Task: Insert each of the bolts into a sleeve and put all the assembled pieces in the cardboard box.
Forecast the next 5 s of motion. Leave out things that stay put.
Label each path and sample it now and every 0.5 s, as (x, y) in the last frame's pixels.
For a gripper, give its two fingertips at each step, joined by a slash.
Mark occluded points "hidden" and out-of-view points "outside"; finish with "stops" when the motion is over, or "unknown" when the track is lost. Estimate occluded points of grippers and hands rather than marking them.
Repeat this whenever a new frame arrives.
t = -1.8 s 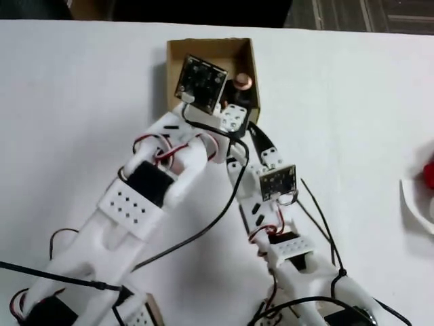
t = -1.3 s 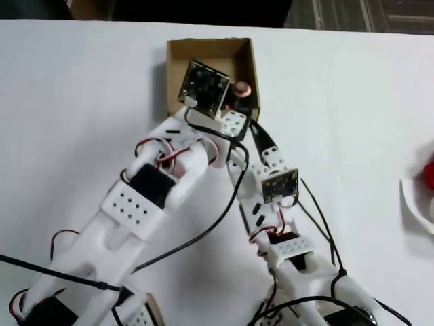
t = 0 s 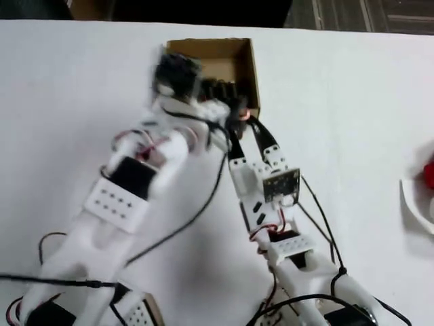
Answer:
copper bolt: (243, 119) (235, 83) (218, 56) (205, 54) (201, 69) (194, 77) (195, 84) (196, 88) hidden (198, 95) (197, 94)
black sleeve: (243, 120) (235, 84) (218, 56) (205, 53) (200, 67) (193, 74) (194, 81) (195, 86) hidden hidden (197, 91)
left gripper: (212, 87)/(243, 99) (142, 73)/(177, 78) (111, 122)/(140, 123) (107, 127)/(134, 126) (107, 127)/(134, 126) (107, 127)/(134, 126) (107, 127)/(134, 126) (107, 127)/(134, 126) (106, 126)/(132, 125) (102, 135)/(128, 134) (102, 158)/(126, 157)
right gripper: (234, 122)/(250, 116) (227, 85)/(242, 81) (212, 57)/(225, 54) (200, 56)/(212, 53) (195, 71)/(208, 67) (188, 77)/(200, 74) (189, 84)/(201, 81) (189, 86)/(203, 82) (186, 78)/(204, 73) (197, 63)/(215, 59) (233, 43)/(249, 40)

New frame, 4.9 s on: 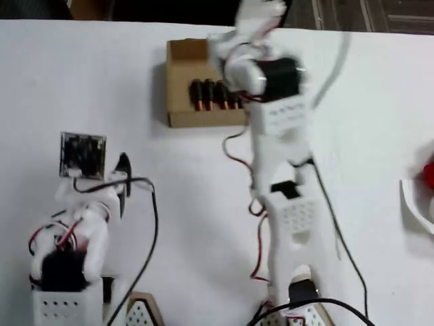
left gripper: (99, 153)/(124, 153) (109, 169)/(130, 168) (110, 170)/(130, 170) (110, 170)/(130, 170) (110, 172)/(131, 172) (115, 185)/(134, 185) (122, 209)/(138, 209) (125, 224)/(140, 225) (127, 231)/(141, 233) stops
right gripper: (221, 48)/(238, 44) (264, 30)/(278, 28) (302, 8)/(312, 4) (286, 32)/(294, 30) (283, 83)/(290, 83) (281, 134)/(286, 134) (273, 165)/(277, 164) (271, 193)/(276, 192) (271, 227)/(276, 225) stops

